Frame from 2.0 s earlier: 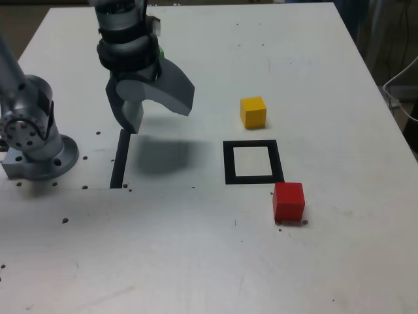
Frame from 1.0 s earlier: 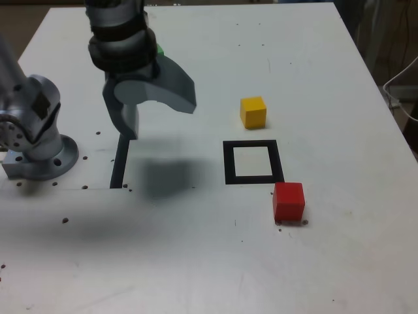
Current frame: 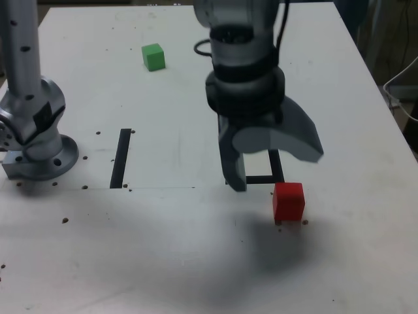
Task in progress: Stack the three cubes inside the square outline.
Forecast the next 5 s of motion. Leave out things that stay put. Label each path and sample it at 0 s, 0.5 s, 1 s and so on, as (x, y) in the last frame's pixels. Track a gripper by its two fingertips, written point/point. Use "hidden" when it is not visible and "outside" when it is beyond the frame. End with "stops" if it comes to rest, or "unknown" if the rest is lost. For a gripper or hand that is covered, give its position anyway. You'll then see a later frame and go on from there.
red cube: (289, 202) (289, 202) (289, 202) (289, 202) (288, 202) (278, 188) (262, 156) (238, 132) (250, 148) (254, 150) (253, 153)
gripper: (316, 172)/(245, 178) (314, 203)/(243, 203) (316, 212)/(254, 207) (317, 204)/(270, 200) (303, 204)/(277, 202) (277, 198)/(270, 198) (260, 157)/(253, 156) (237, 135)/(231, 135) (248, 150)/(242, 151) (262, 150)/(244, 151) (295, 151)/(239, 153)

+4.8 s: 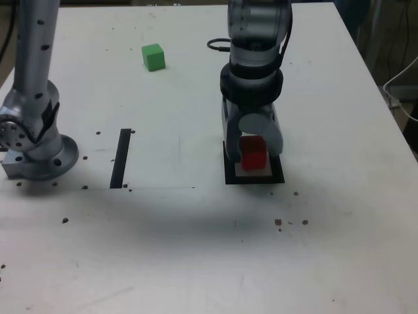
yellow cube: hidden hidden hidden (253, 113) (257, 113) (257, 113) (253, 102) (246, 108) (250, 124) (252, 130) (252, 134)
gripper: (289, 151)/(240, 153) (290, 140)/(233, 142) (277, 93)/(225, 99) (278, 110)/(240, 112) (257, 117)/(247, 118) (258, 117)/(249, 117) (253, 103)/(244, 104) (247, 111)/(237, 111) (252, 129)/(241, 129) (257, 136)/(247, 137) (265, 139)/(243, 140)

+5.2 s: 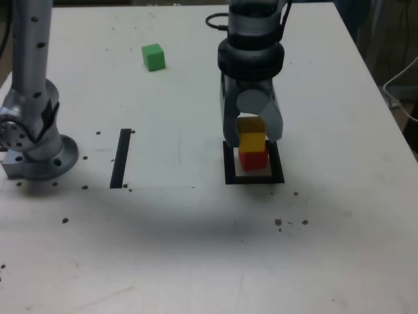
green cube: (153, 57) (153, 57) (153, 57) (153, 57) (153, 57) (153, 57) (156, 56) (161, 55) (165, 53) (193, 48) (225, 46)
gripper: (276, 140)/(241, 140) (297, 137)/(238, 137) (270, 97)/(210, 97) (234, 46)/(184, 51) (192, 45)/(150, 48) (181, 58)/(143, 58) (170, 64)/(142, 64) (163, 64)/(151, 64) (158, 60)/(158, 60) (184, 47)/(184, 47) (219, 55)/(219, 55)

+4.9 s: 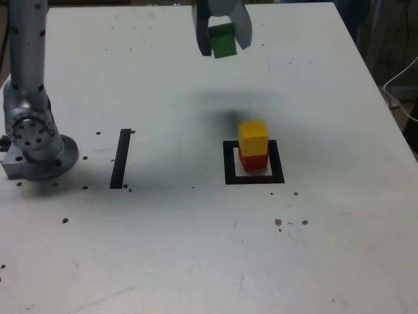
green cube: (223, 41) (236, 67) (249, 93) (253, 108) (251, 112) (250, 116) stops
gripper: (215, 50)/(215, 50) (229, 89)/(229, 89) (239, 110)/(239, 110) (240, 116)/(240, 116) (254, 120)/(242, 119) (291, 126)/(231, 120) (298, 123)/(236, 117) (295, 116)/(232, 110) (259, 89)/(194, 86) (180, 98)/(121, 88) unknown

